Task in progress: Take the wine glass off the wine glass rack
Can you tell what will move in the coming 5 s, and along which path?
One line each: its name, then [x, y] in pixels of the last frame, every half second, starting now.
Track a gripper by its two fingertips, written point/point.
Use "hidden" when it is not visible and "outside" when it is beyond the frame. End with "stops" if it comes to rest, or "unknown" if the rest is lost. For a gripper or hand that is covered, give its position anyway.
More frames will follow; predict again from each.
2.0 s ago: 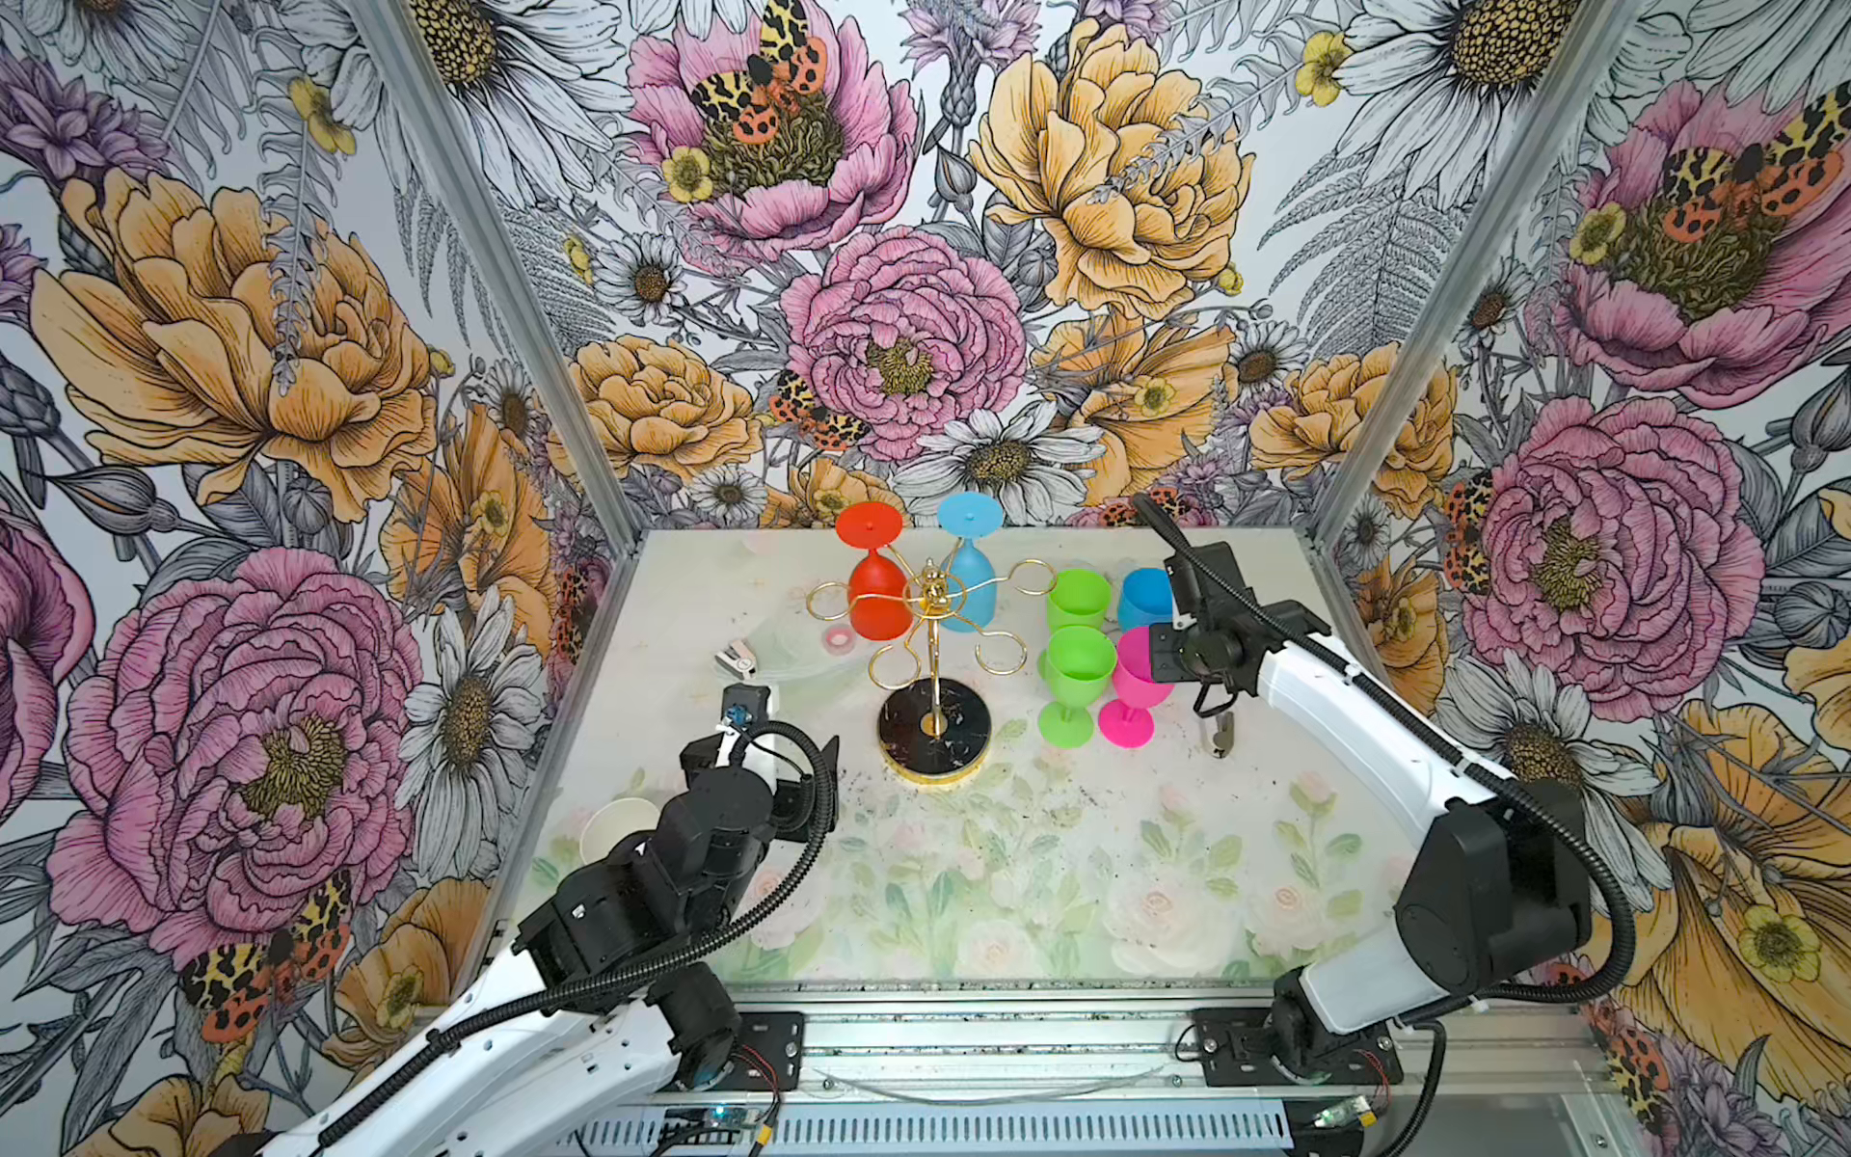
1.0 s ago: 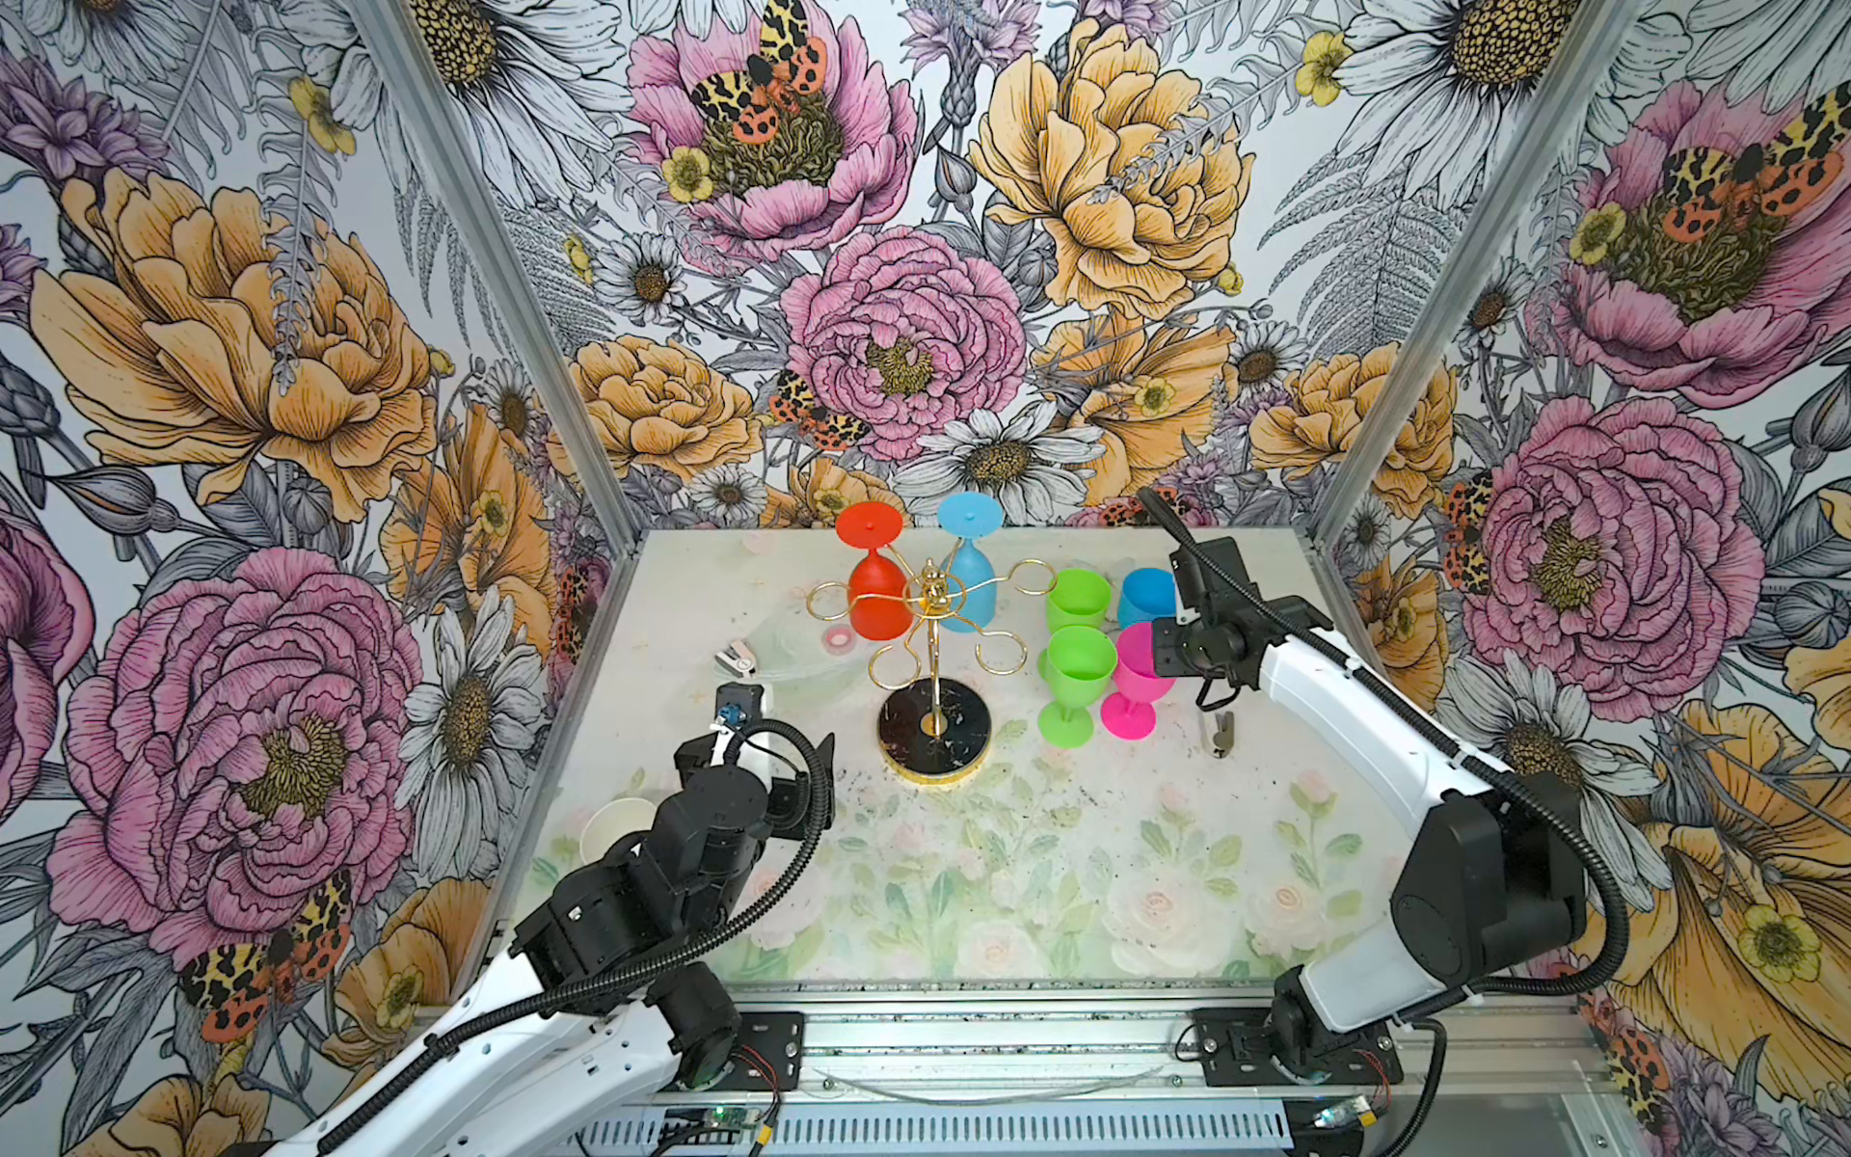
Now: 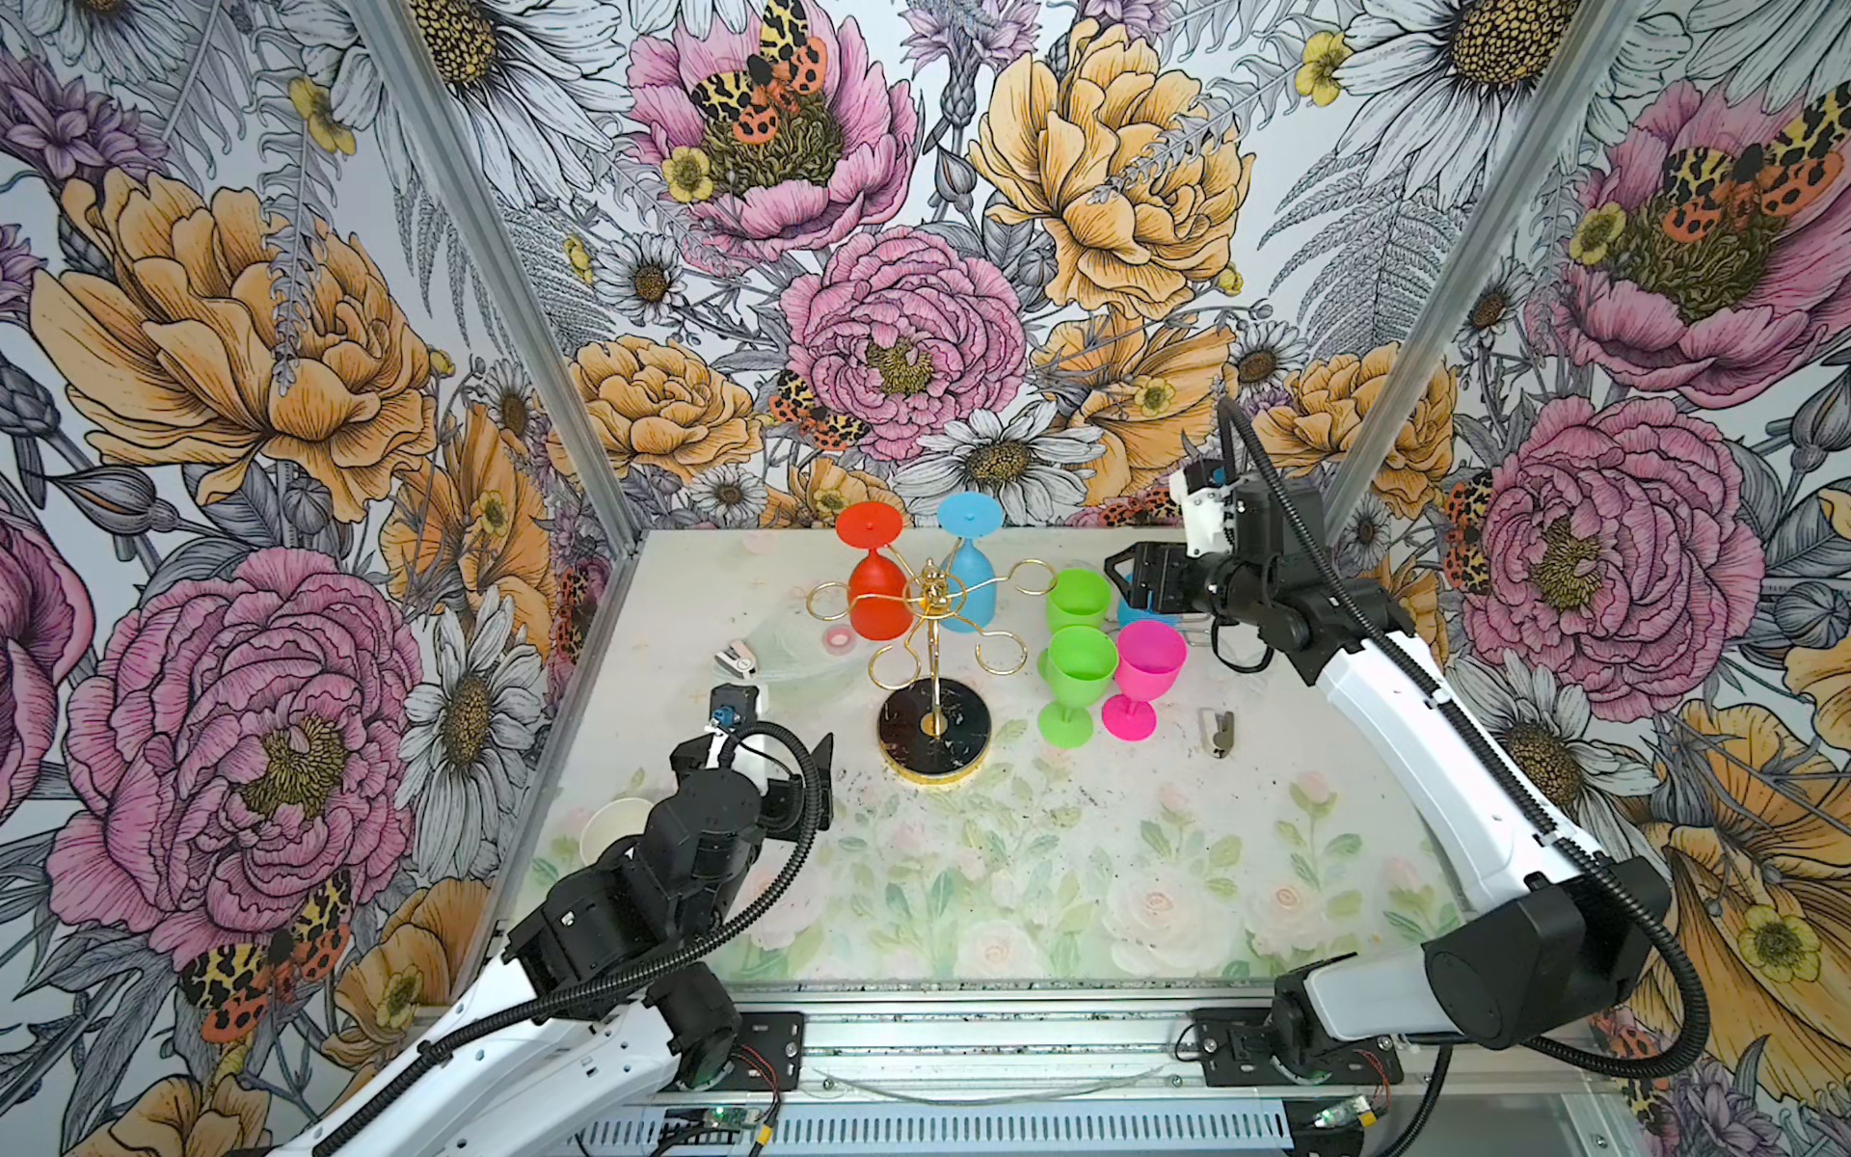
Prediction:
light blue wine glass: [969, 567] [969, 567] [969, 567] [969, 567] [968, 561] [971, 540] [977, 524] [975, 531] [984, 535] [996, 539] [1025, 527]
robot's right gripper: [1108, 564]/[1159, 565] [1049, 508]/[1085, 514] [1003, 497]/[1033, 503] [988, 506]/[1009, 513] [982, 514]/[992, 518] [986, 504]/[989, 505] [983, 502]/[984, 502] [985, 513]/[986, 513] [981, 531]/[982, 531] [1000, 526]/[1001, 526] [1031, 519]/[1032, 519]

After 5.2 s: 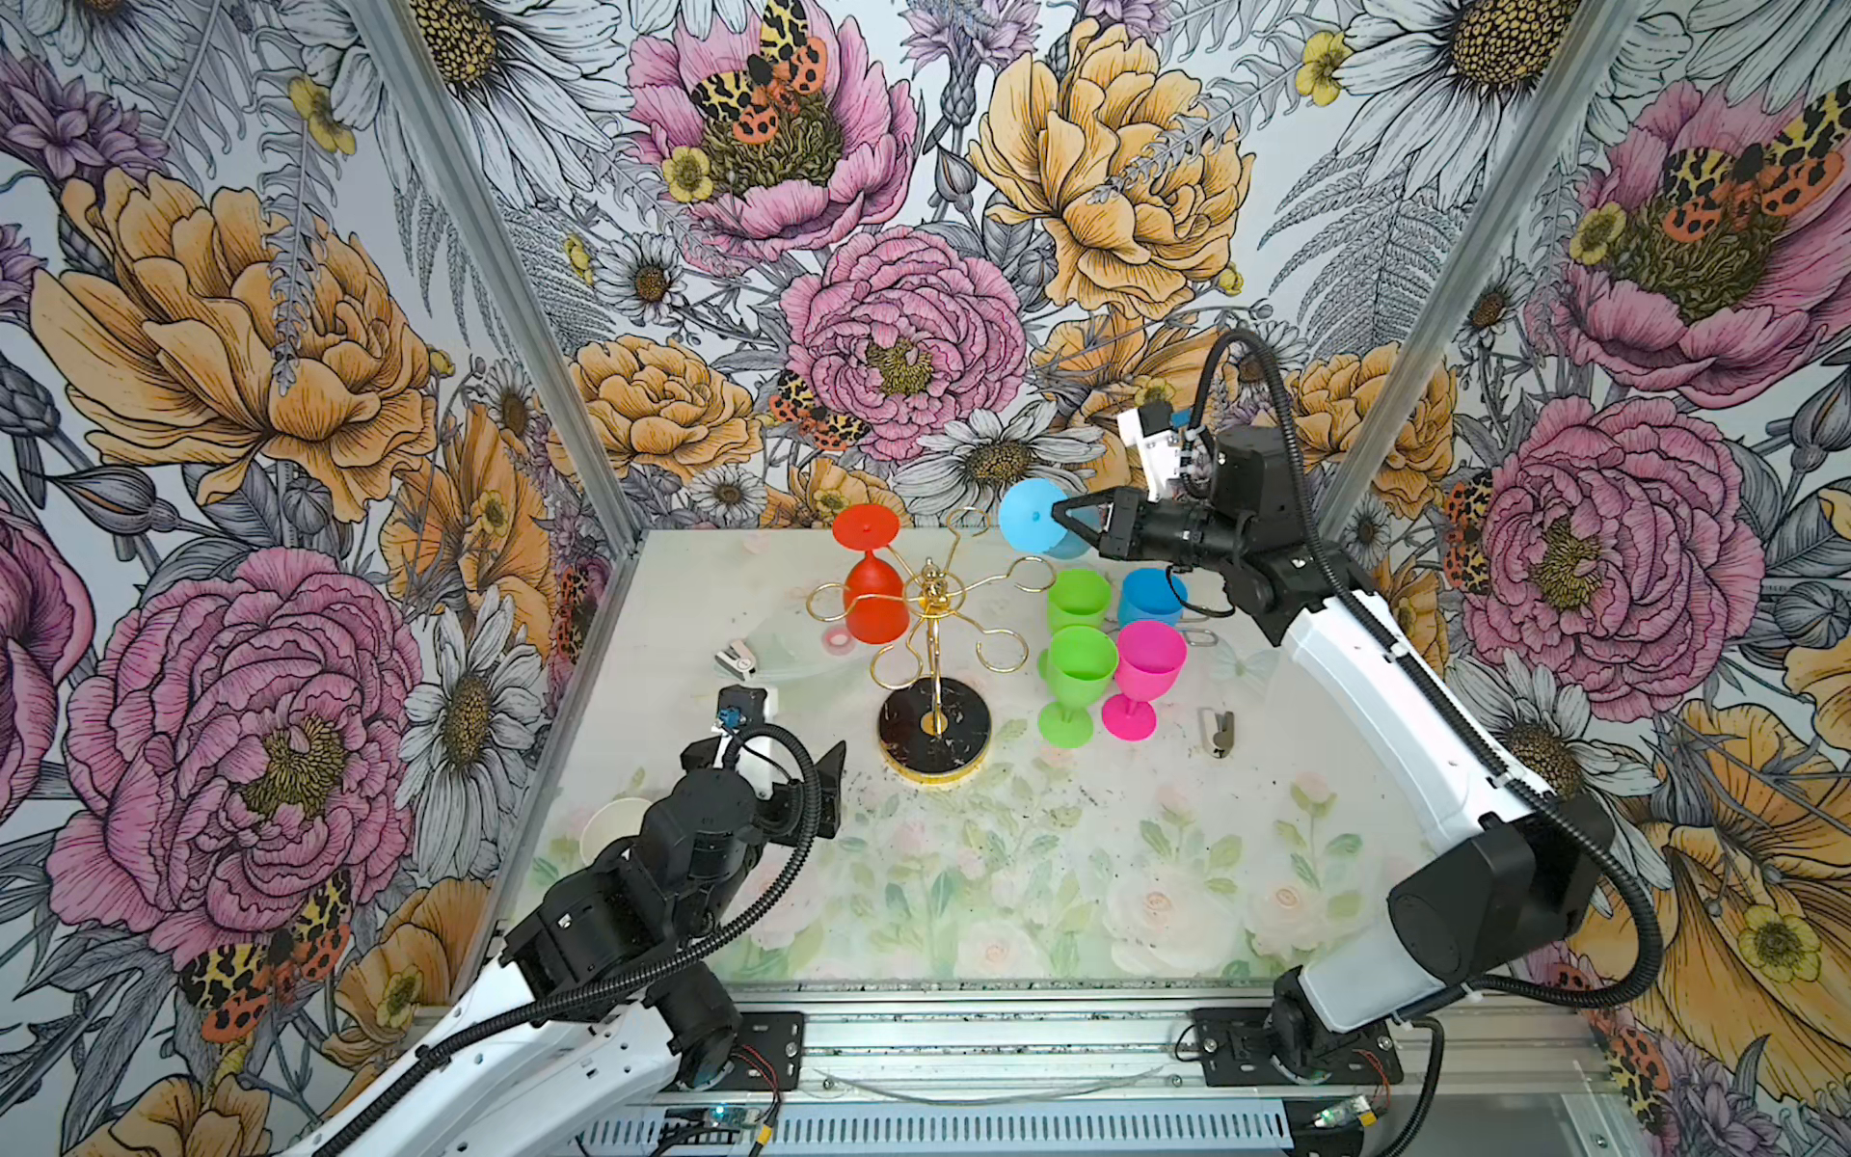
light blue wine glass: [1041, 518] [1134, 544] [1083, 691] [1011, 751] [970, 749] [960, 746] [957, 752] [960, 769] [983, 778] [1006, 786] [1017, 784]
robot's left gripper: [754, 731]/[842, 747] [798, 730]/[878, 758] [874, 749]/[929, 794] [922, 758]/[947, 785] [938, 781]/[950, 799] [939, 785]/[941, 788] [942, 788]/[943, 790] [951, 815]/[952, 817] [986, 882]/[988, 886] [991, 896]/[991, 900] [978, 877]/[978, 880]
robot's right gripper: [1058, 508]/[1059, 508] [1139, 546]/[1140, 546] [1096, 696]/[1097, 695] [1017, 771]/[1017, 770] [984, 764]/[984, 763] [978, 760]/[979, 759] [984, 764]/[989, 754] [1035, 738]/[1054, 720] [1077, 731]/[1108, 727] [1075, 705]/[1109, 709] [1056, 696]/[1079, 701]

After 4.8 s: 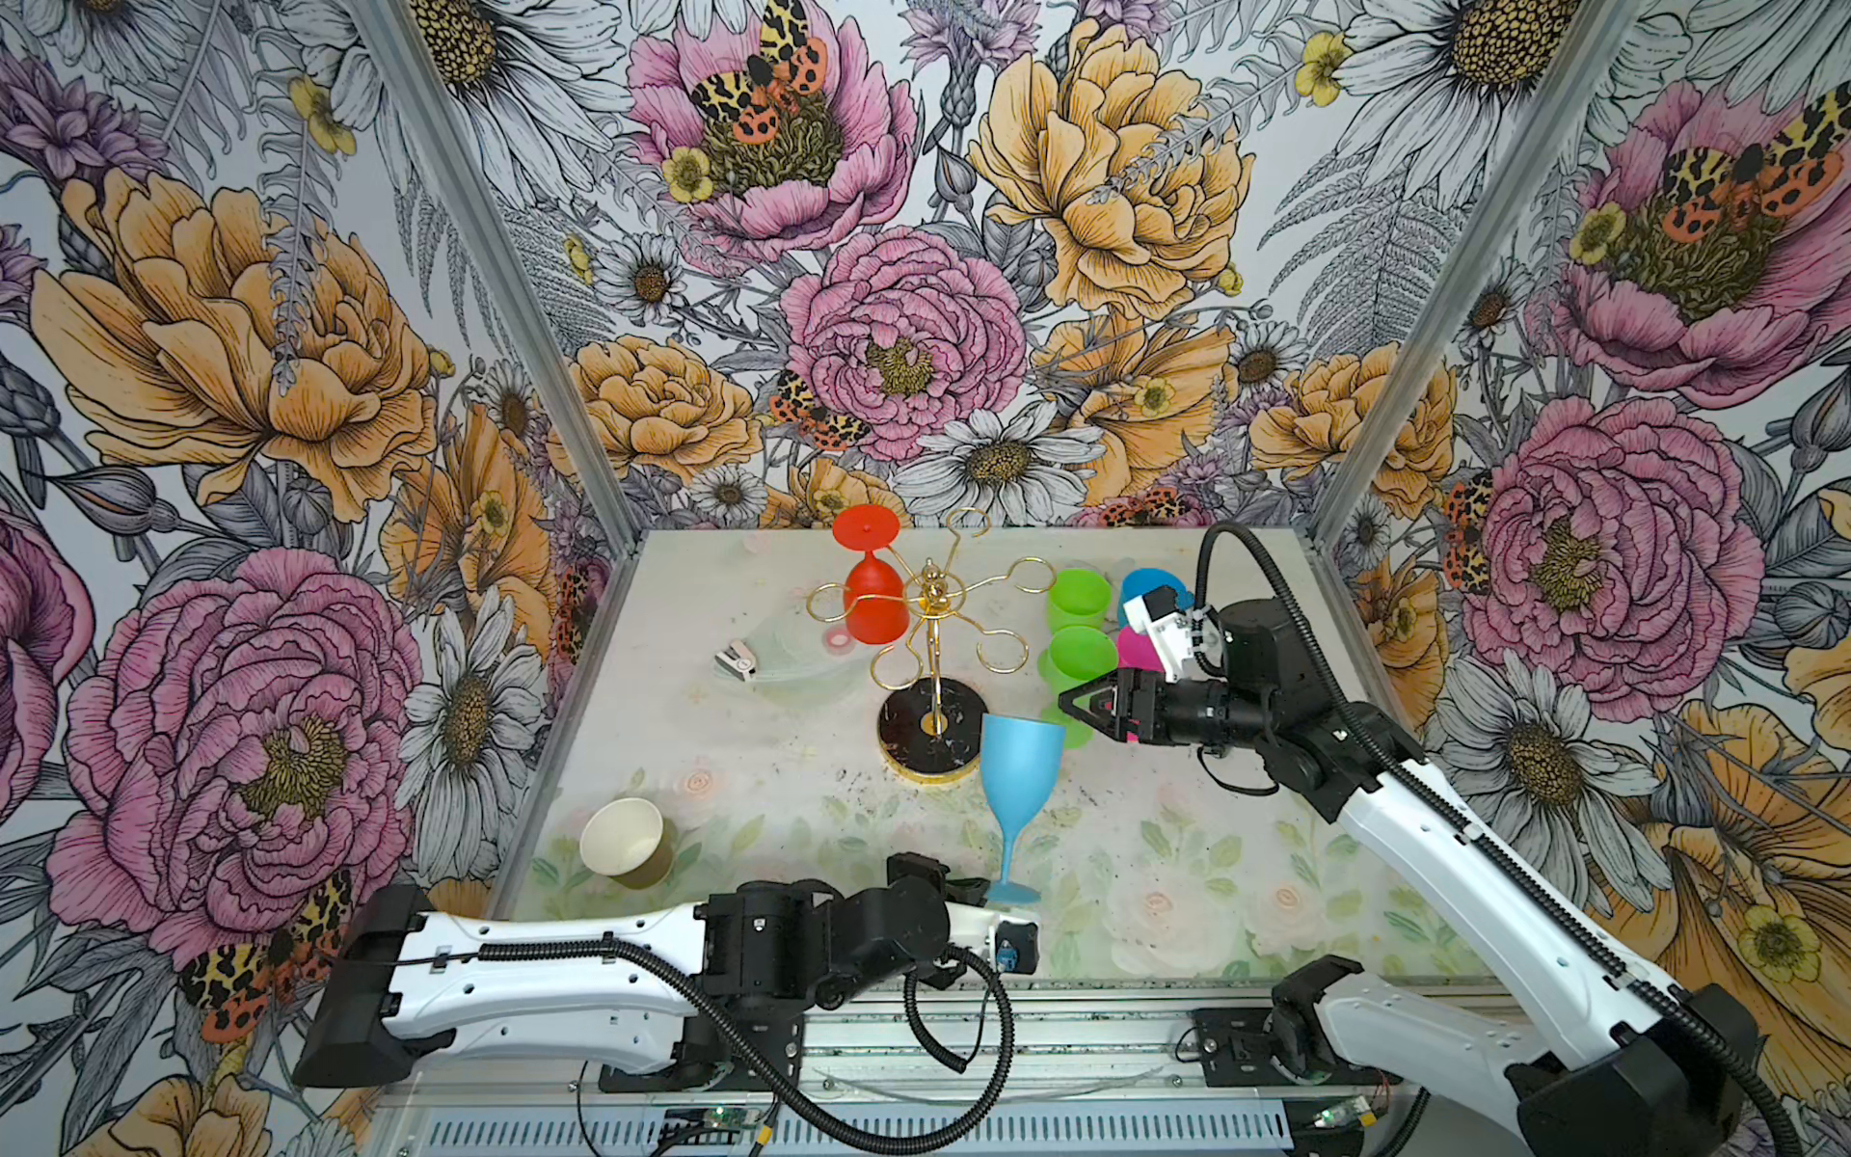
light blue wine glass: [1018, 790] [1016, 775] [1012, 761] [1008, 769] [1008, 765] [1032, 749] [1059, 749] [1071, 756] [1079, 762] [1074, 757] [1066, 748]
robot's left gripper: [985, 882]/[985, 886] [971, 854]/[971, 857] [962, 837]/[961, 839] [948, 834]/[947, 836] [945, 819]/[933, 843] [932, 789]/[942, 847] [835, 713]/[904, 768] [784, 695]/[862, 724] [766, 695]/[842, 709] [747, 686]/[817, 682] [734, 670]/[802, 660]
robot's right gripper: [1061, 701]/[1090, 705] [1055, 691]/[1075, 695] [1054, 704]/[1070, 706] [1044, 718]/[1052, 718] [1050, 718]/[1051, 718] [1078, 701]/[1079, 701] [1106, 709]/[1107, 708] [1114, 713]/[1115, 713] [1115, 722]/[1116, 721] [1107, 717]/[1108, 717] [1097, 710]/[1105, 707]

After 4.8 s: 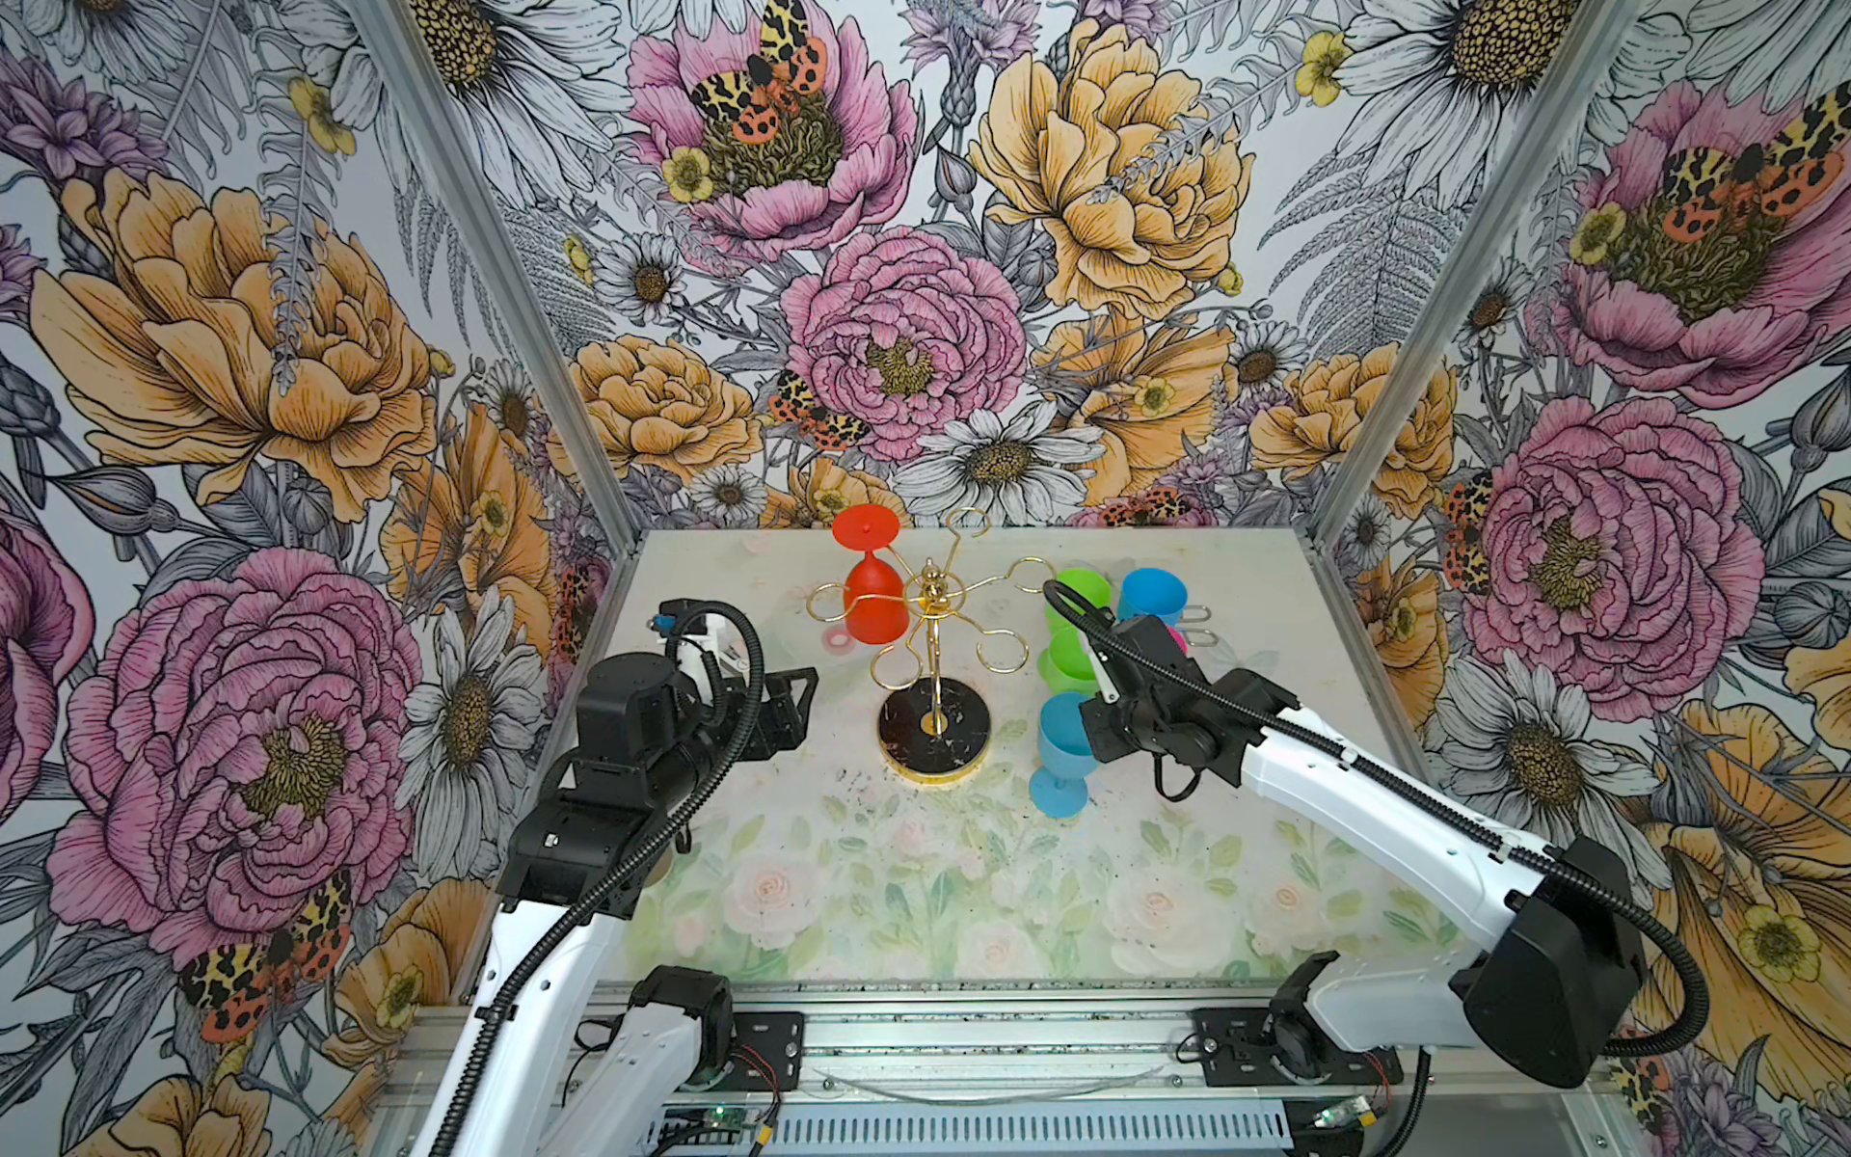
red wine glass: [873, 576] [873, 576] [873, 576] [873, 576] [873, 576] [872, 573] [864, 560] [848, 547] [856, 557] [872, 559] [868, 546]
robot's left gripper: [745, 682]/[814, 675] [728, 648]/[794, 634] [754, 576]/[806, 560] [794, 547]/[826, 529] [822, 537]/[846, 523] [848, 532]/[857, 526] [850, 524]/[855, 520] [851, 517]/[852, 516] [861, 530]/[863, 529] [880, 537]/[882, 535] [884, 517]/[885, 515]
robot's right gripper: [1102, 711]/[1103, 711] [1087, 713]/[1111, 703] [1077, 705]/[1131, 683] [1074, 722]/[1124, 697] [1069, 726]/[1119, 702] [1074, 731]/[1123, 708] stops

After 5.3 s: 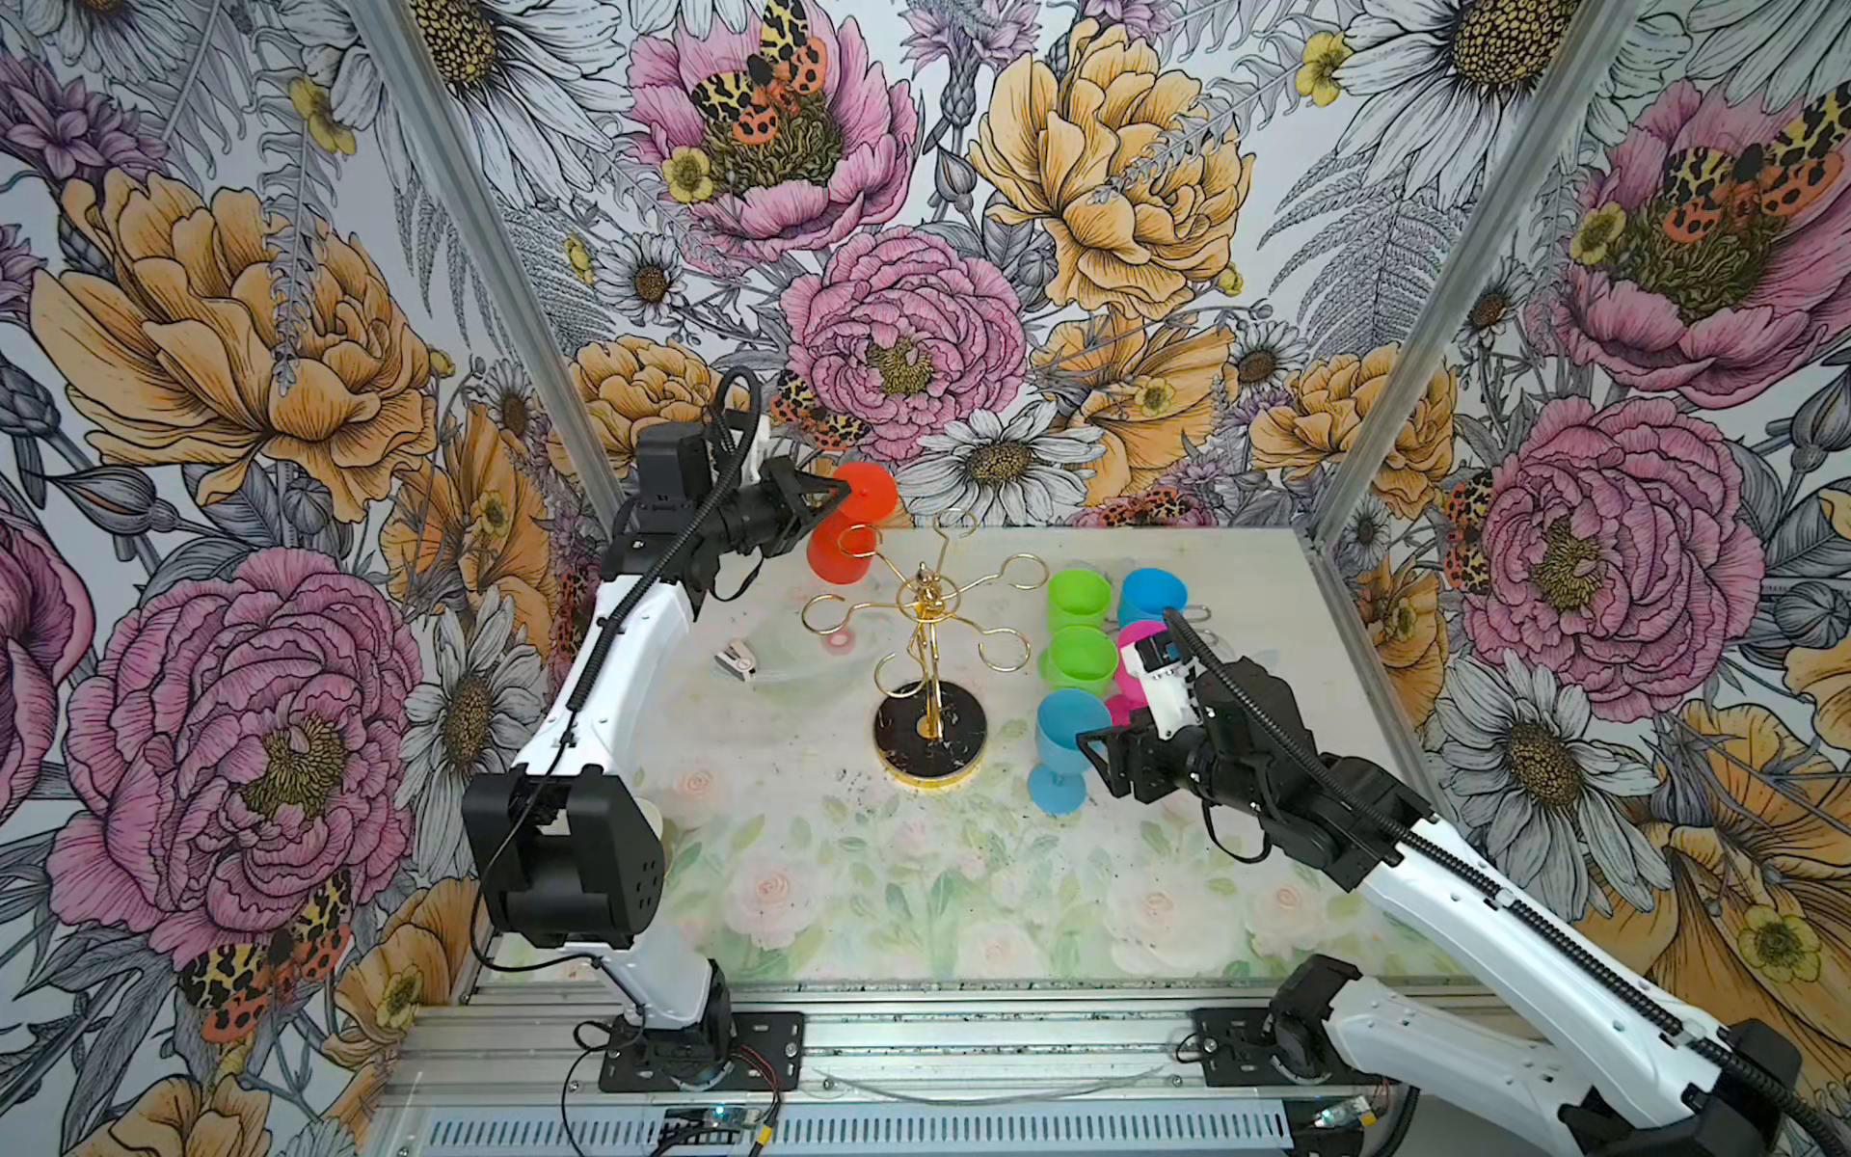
red wine glass: [847, 524] [773, 555] [750, 642] [819, 759] [937, 856] [1007, 830] [1040, 809] [1041, 790] [1031, 777] [1018, 767] [1016, 764]
robot's left gripper: [846, 489]/[847, 487] [769, 511]/[770, 509] [745, 624]/[747, 622] [824, 756]/[826, 756] [941, 863]/[943, 865] [1022, 893]/[1023, 898] [1034, 909]/[1034, 914] [1015, 889]/[1014, 893] [994, 868]/[993, 872] [978, 854]/[976, 856] [968, 846]/[967, 848]
robot's right gripper: [1079, 739]/[1129, 719] [1081, 737]/[1131, 718] [1079, 737]/[1129, 719] [1074, 734]/[1123, 719] [1074, 719]/[1124, 710] [1075, 720]/[1125, 717] [1061, 708]/[1106, 709] [1057, 705]/[1098, 705] [1057, 709]/[1093, 709] [1056, 714]/[1083, 714] [1058, 719]/[1075, 720]

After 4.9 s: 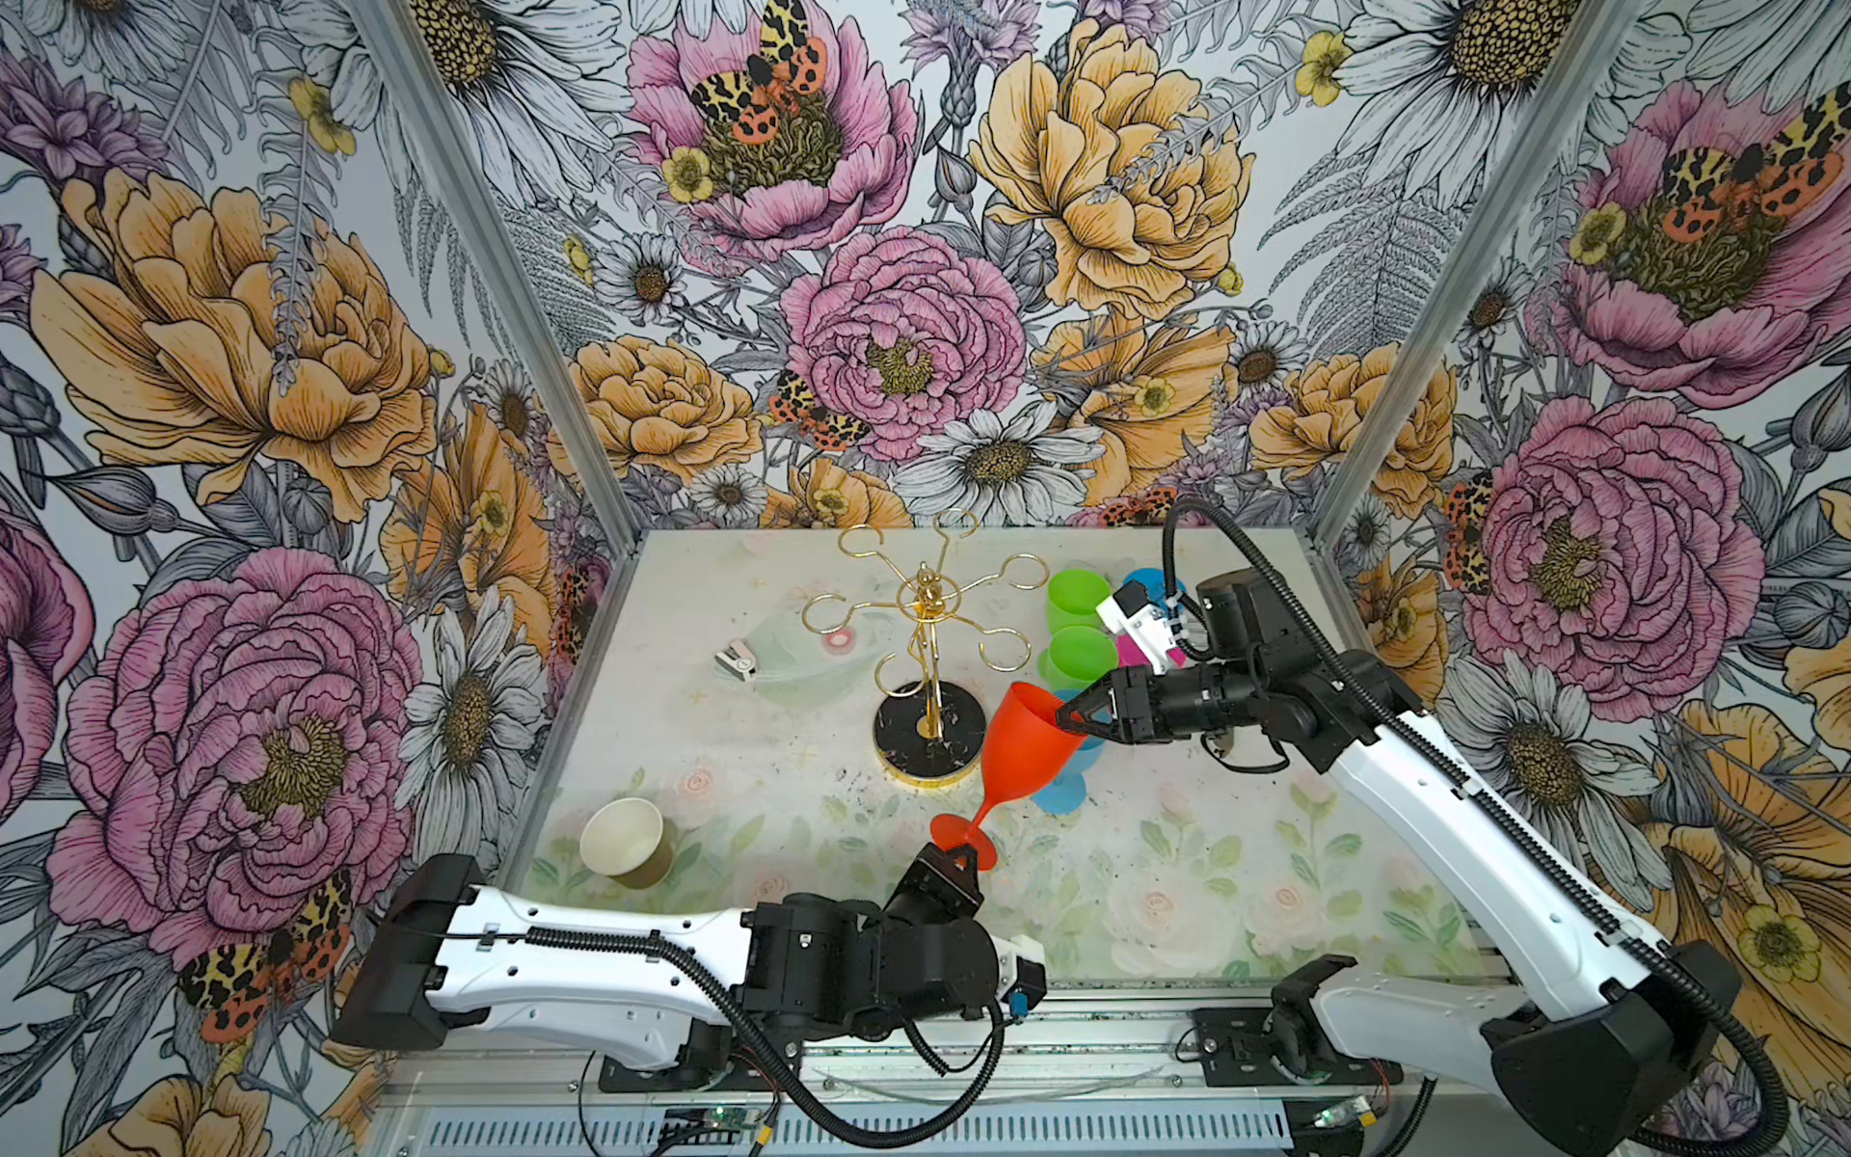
red wine glass: [1015, 764] [1021, 764] [1024, 761] [1051, 772] [1087, 787] [1141, 776] [1153, 761] stops
robot's left gripper: [970, 848]/[969, 850] [967, 841]/[965, 843] [967, 835]/[961, 842] [978, 831]/[955, 872] [935, 772]/[976, 845] [831, 724]/[907, 770] [779, 723]/[864, 751] [754, 725]/[846, 743] [741, 719]/[833, 730] stops
robot's right gripper: [1058, 718]/[1076, 719] [1061, 722]/[1069, 723] [1068, 723]/[1069, 723] [1081, 719]/[1082, 719] [1128, 753]/[1129, 753] [1189, 746]/[1191, 746] [1201, 731]/[1203, 730] [1193, 716]/[1194, 716] [1189, 723]/[1192, 723] [1179, 725]/[1187, 724] [1170, 725]/[1198, 723]

